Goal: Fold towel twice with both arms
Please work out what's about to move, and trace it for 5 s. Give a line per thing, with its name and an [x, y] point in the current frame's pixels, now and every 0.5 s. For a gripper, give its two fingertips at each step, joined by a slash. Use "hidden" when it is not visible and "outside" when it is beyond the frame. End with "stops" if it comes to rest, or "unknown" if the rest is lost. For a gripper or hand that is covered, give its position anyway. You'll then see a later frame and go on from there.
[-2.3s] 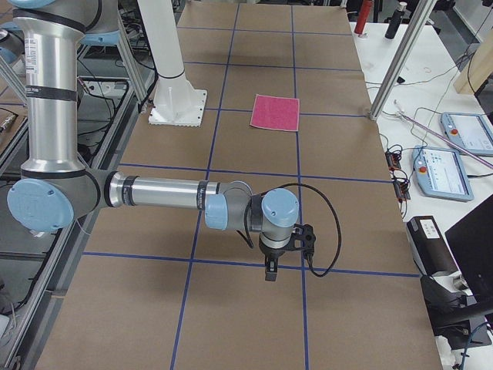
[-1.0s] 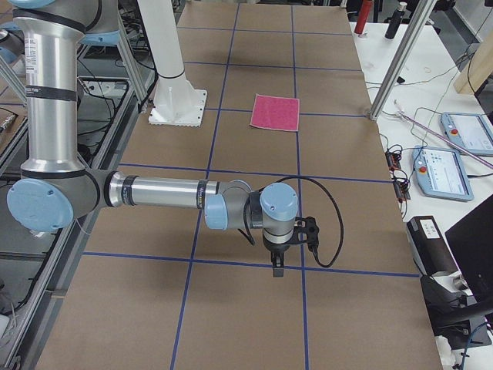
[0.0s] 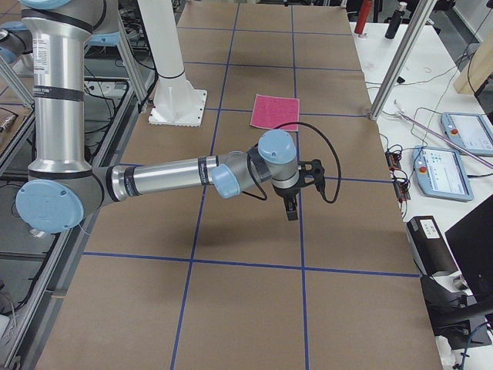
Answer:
robot's left gripper: [293, 5]/[286, 10] [284, 29]/[280, 32] [275, 50]/[276, 51] [263, 69]/[267, 71] [252, 80]/[258, 81] [247, 88]/[253, 90] [248, 92]/[253, 94] [252, 92]/[257, 93] [255, 95]/[259, 96] [257, 96]/[261, 97] [259, 96]/[261, 97]
robot's right gripper: [290, 189]/[294, 214] [286, 152]/[282, 175] [279, 133]/[271, 153] [269, 121]/[259, 139] [262, 111]/[249, 125] [260, 107]/[248, 120] stops

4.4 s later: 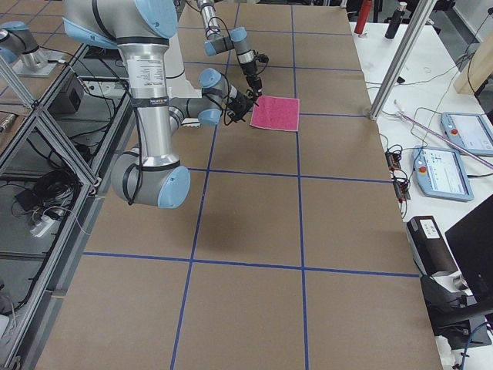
robot's left gripper: [257, 96]/[260, 98] [259, 96]/[261, 97] [260, 96]/[260, 96] [261, 95]/[261, 95] [262, 95]/[262, 95] [262, 95]/[262, 95] [262, 95]/[262, 95] [262, 94]/[262, 94] [262, 94]/[262, 94] [258, 88]/[258, 88] [253, 84]/[253, 84]
robot's right gripper: [258, 106]/[245, 120] [257, 107]/[245, 121] [257, 107]/[245, 121] [257, 109]/[245, 123] [260, 112]/[248, 125] [260, 116]/[250, 126] [260, 118]/[250, 127] [258, 121]/[255, 123] [258, 119]/[258, 119] [255, 110]/[255, 110] [252, 105]/[252, 105]

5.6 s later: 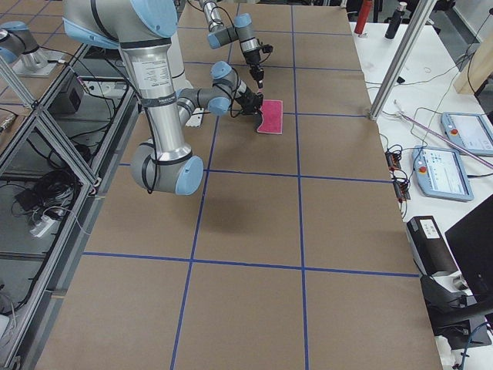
robot's left gripper: [261, 90]/[261, 90] [268, 89]/[268, 89] [271, 93]/[271, 93] [272, 94]/[272, 94] [274, 94]/[274, 94] [280, 94]/[282, 94] [279, 89]/[286, 91] [271, 92]/[277, 94] [263, 97]/[269, 99] [259, 100]/[264, 102] [259, 100]/[264, 103]
robot's right gripper: [261, 114]/[261, 114] [268, 116]/[268, 116] [271, 121]/[271, 121] [275, 121]/[275, 121] [279, 122]/[278, 122] [288, 112]/[278, 124] [293, 109]/[282, 124] [299, 123]/[293, 139] [309, 145]/[310, 162] [312, 164]/[318, 182] [312, 168]/[318, 186]

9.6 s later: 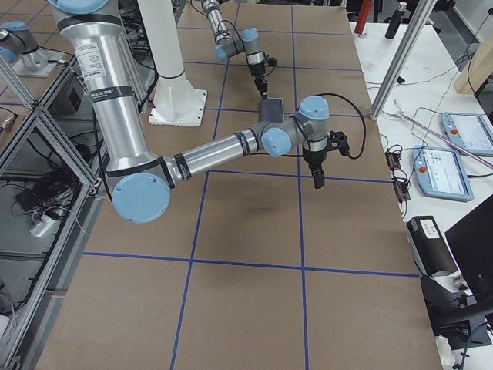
pink and grey towel: [272, 115] [271, 111] [271, 106] [272, 100] [271, 99] [270, 104] stops
robot's left gripper: [264, 100]/[265, 101] [264, 99]/[264, 99] [269, 89]/[269, 89] [271, 79]/[271, 80] [267, 83]/[267, 83] [264, 94]/[264, 94] [266, 103]/[266, 103] [267, 106]/[267, 106] [269, 107]/[269, 108] [268, 102]/[272, 106] [273, 77]/[273, 85]
robot's right gripper: [312, 168]/[318, 187] [312, 169]/[318, 188] [311, 177]/[318, 196] [311, 182]/[318, 201] [311, 182]/[318, 202] [311, 183]/[318, 203] [311, 184]/[318, 204] [311, 184]/[318, 203] [312, 183]/[318, 203] [312, 184]/[319, 204] [309, 198]/[313, 220]

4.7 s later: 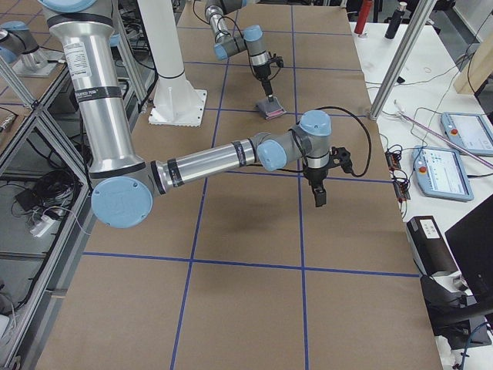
robot's left gripper: [269, 97]/[272, 103] [276, 67]/[275, 75] [291, 33]/[286, 42] [295, 5]/[289, 13] outside/[283, 0] outside outside stops
robot's right gripper: [312, 186]/[319, 206] [304, 206]/[307, 229] [282, 234]/[288, 260] [265, 250]/[270, 278] [269, 244]/[273, 273] [275, 239]/[279, 267] [275, 241]/[279, 269] stops

